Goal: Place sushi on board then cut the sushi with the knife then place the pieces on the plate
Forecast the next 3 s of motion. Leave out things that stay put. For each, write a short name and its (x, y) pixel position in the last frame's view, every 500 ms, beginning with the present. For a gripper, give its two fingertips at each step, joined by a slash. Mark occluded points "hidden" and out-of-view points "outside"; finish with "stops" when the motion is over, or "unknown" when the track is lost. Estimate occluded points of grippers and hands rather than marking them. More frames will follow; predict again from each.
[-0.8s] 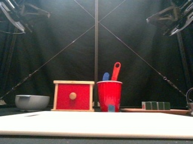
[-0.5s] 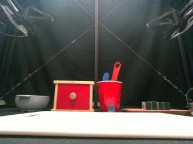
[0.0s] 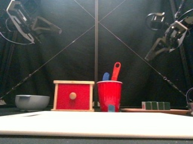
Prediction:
green toy sushi roll: (156, 106) (156, 106) (156, 106) (156, 106) (156, 106) (154, 101) (153, 88)
left gripper: (61, 31)/(59, 33) (63, 36)/(62, 38) (63, 37)/(61, 39) (63, 38)/(61, 39) (63, 38)/(61, 40) (62, 41)/(61, 43) (60, 44)/(58, 46)
right gripper: (146, 59)/(147, 60) (150, 75)/(149, 74) (155, 88)/(151, 87) (159, 102)/(153, 100) (159, 108)/(156, 106) (156, 104)/(154, 102) (151, 90)/(150, 88)

